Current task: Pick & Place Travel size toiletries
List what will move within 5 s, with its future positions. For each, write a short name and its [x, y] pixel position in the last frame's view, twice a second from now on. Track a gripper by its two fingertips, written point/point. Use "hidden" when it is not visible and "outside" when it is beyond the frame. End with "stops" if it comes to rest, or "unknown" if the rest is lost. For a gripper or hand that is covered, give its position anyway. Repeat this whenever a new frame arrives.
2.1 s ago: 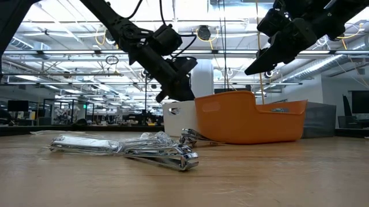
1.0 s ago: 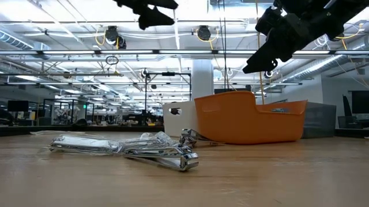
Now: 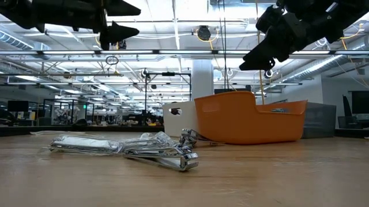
plastic-wrapped nail clipper: [85, 144] [85, 144] [85, 144] [85, 144] [83, 144] [77, 145] [70, 146] [129, 63] [180, 16] [216, 27] [253, 53]
robot's left gripper: [141, 30]/[142, 12] [143, 38]/[143, 18] [144, 52]/[135, 27] [112, 90]/[84, 75] [96, 140]/[67, 146] [90, 156]/[71, 159] [71, 155]/[65, 155] [123, 48]/[121, 46] [186, 7]/[186, 5] [222, 22]/[223, 21] [255, 50]/[257, 49]
robot's right gripper: [244, 59]/[240, 67] [251, 45]/[242, 59] outside/[250, 13] outside/[255, 8] outside/[255, 10] outside/[257, 17] outside/[256, 16] outside/[258, 20] outside/[274, 1] outside/[290, 9] outside/[301, 5]

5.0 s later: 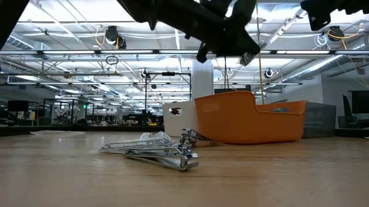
plastic-wrapped nail clipper: [253, 53] [245, 79] [243, 86] hidden hidden hidden hidden hidden hidden hidden hidden
silver nail clipper: [186, 139] [186, 139] [186, 139] [186, 139] [186, 139] [186, 139] [186, 139] [184, 139] [182, 140] [180, 141] [178, 141]
robot's left gripper: [255, 50]/[257, 49] [249, 77]/[252, 76] [250, 80]/[253, 78] [246, 83]/[257, 77] [198, 60]/[208, 50] [180, 101]/[193, 99] [178, 130]/[193, 128] [176, 137]/[191, 135] [165, 145]/[180, 144] [165, 145]/[181, 144] [170, 144]/[175, 144]
robot's right gripper: outside/[301, 5] outside/[300, 15] stops

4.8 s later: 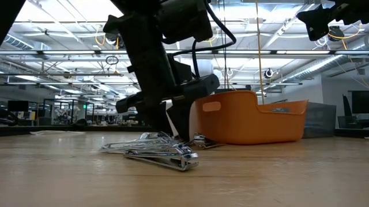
silver nail clipper: [179, 141] [177, 140] [200, 93] [223, 46] [235, 43] [239, 69] [243, 90] hidden hidden hidden hidden
plastic-wrapped nail clipper: [145, 140] [139, 140] [136, 140] [132, 140] stops
plastic-wrapped nail clipper: [163, 140] [160, 140] [158, 140] [155, 140] stops
robot's left gripper: [166, 145]/[180, 144] [172, 143]/[174, 143] [177, 105]/[177, 105] [215, 46]/[216, 45] [239, 36]/[240, 36] [246, 86]/[246, 86] [245, 88]/[249, 85] [242, 77]/[254, 65] [155, 69]/[156, 63] [125, 120]/[120, 124] [128, 130]/[114, 135]
robot's right gripper: outside/[299, 16] outside/[299, 16] outside/[299, 16] outside/[299, 16] outside/[299, 16] [314, 3]/[295, 21] stops

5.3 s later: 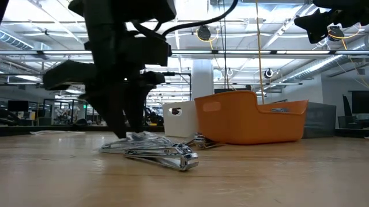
plastic-wrapped nail clipper: [133, 140] [135, 140] [134, 140] [127, 137] [172, 114] [218, 92] [245, 78] hidden hidden hidden hidden
plastic-wrapped nail clipper: [155, 140] [158, 140] [175, 141] stops
robot's left gripper: [137, 132]/[123, 136] [138, 150]/[123, 155] [117, 161]/[107, 162] [116, 147]/[113, 148] [191, 54]/[191, 53] [246, 29]/[248, 27] [242, 99]/[246, 98] [245, 97]/[252, 93] [206, 56]/[210, 51] [163, 103]/[162, 103] [162, 125]/[160, 127]

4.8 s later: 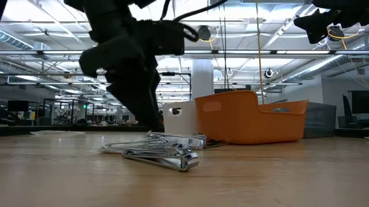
plastic-wrapped nail clipper: [176, 140] [176, 140] [176, 142] [175, 139] [173, 124] [177, 94] [223, 40] [230, 62] [232, 87] [232, 87] hidden
robot's left gripper: [160, 124]/[157, 126] [172, 125]/[169, 125] [172, 145]/[169, 148] [169, 148]/[168, 149] [166, 146]/[166, 146] [178, 94]/[178, 93] [225, 34]/[225, 34] [234, 61]/[235, 61] [235, 86]/[237, 85] [233, 89]/[240, 84] [222, 69]/[234, 58]

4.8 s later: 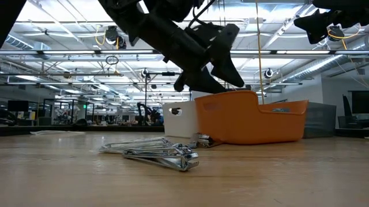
silver nail clipper: [195, 143] [195, 143] [194, 143] [194, 143] [174, 142] [152, 140] [154, 119] [192, 77] [235, 71] [239, 90] hidden
robot's left gripper: [229, 90]/[243, 82] [194, 51]/[197, 34] [191, 123]/[202, 120] [187, 134]/[201, 131] [157, 146]/[169, 146] [140, 151]/[152, 151] [149, 145]/[151, 145] [221, 46]/[223, 43] [242, 75]/[243, 74] [243, 86]/[251, 81] [223, 60]/[234, 47]

